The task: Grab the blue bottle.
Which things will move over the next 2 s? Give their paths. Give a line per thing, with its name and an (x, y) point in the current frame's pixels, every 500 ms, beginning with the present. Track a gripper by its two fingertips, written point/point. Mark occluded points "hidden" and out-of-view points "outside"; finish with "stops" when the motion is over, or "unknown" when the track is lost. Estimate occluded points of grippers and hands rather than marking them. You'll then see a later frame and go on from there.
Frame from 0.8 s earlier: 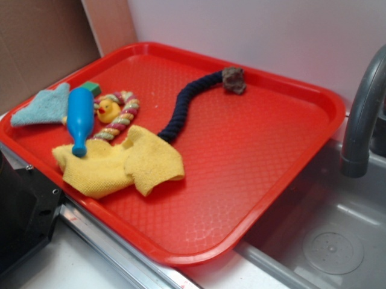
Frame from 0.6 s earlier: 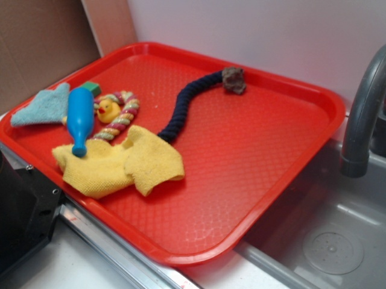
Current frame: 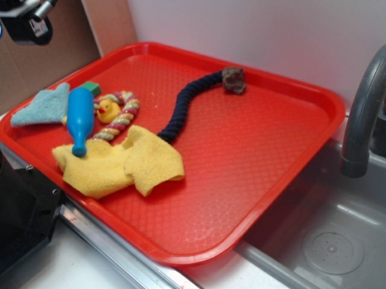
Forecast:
blue plastic bottle: (80, 118) (79, 119) (71, 121) (69, 99) (71, 62)
black robot gripper: (0, 41)/(31, 43) (14, 87)/(62, 83) (37, 116)/(82, 117) (48, 104)/(89, 112) (52, 63)/(88, 79)

